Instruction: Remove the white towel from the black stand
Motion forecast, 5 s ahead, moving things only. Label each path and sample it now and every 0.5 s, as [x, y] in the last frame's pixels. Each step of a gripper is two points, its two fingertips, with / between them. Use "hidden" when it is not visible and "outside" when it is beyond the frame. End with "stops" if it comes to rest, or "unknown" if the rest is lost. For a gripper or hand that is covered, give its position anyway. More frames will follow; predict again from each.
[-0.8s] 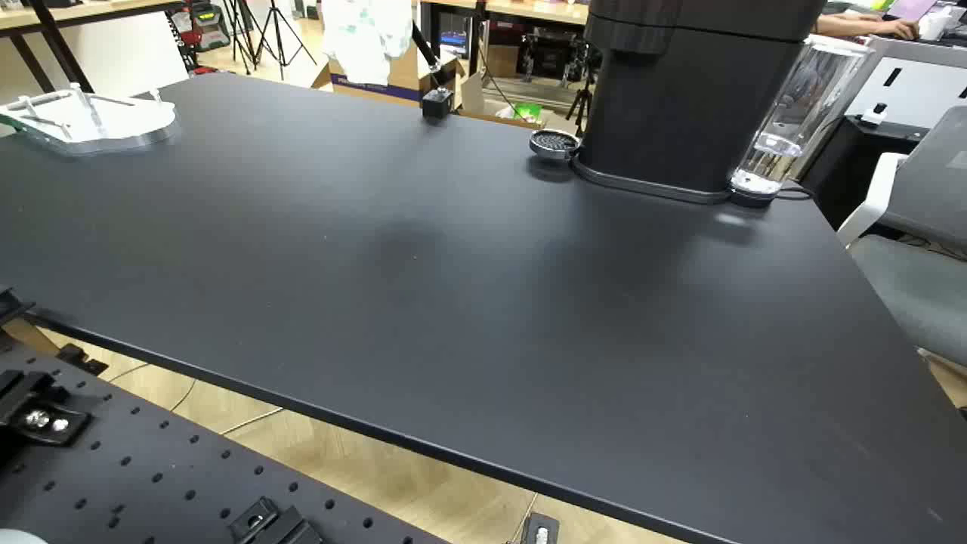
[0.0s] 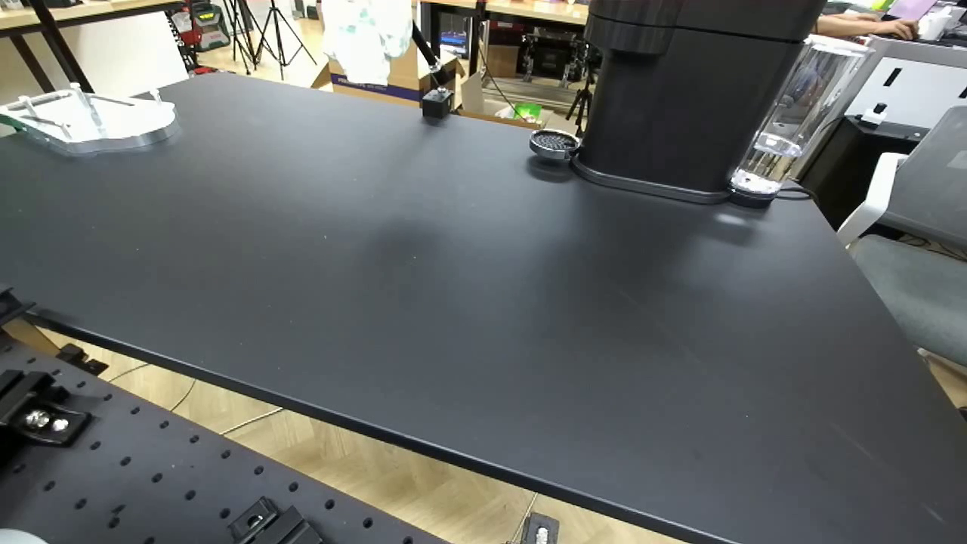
white towel with green pattern: [367, 27] [367, 27] [367, 27] [367, 27] [367, 27] [367, 27] [357, 30] [317, 43] [291, 72] [285, 126] [304, 151]

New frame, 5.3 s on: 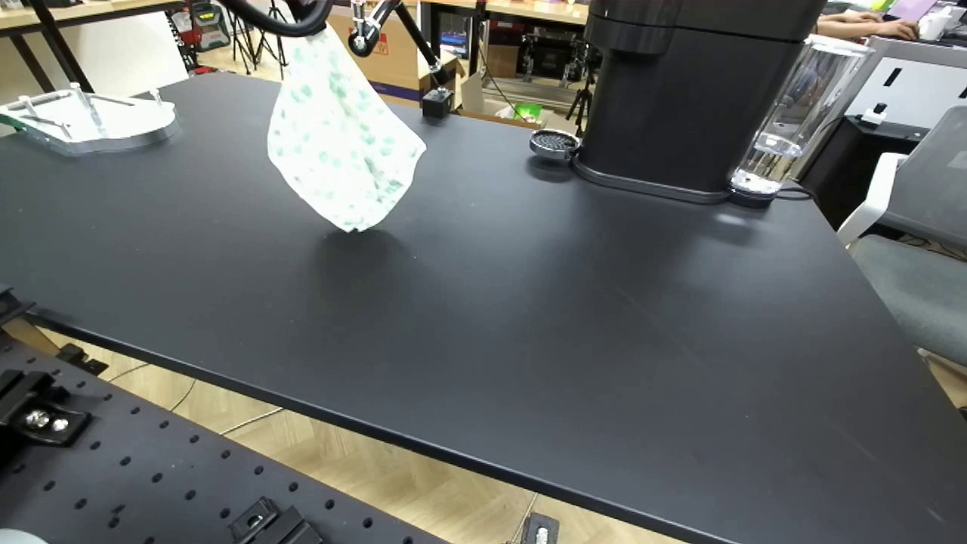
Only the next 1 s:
white towel with green pattern: [343, 138] [350, 194] [351, 198]
black robot gripper: [311, 32]/[304, 29] [321, 29]/[285, 20] outside

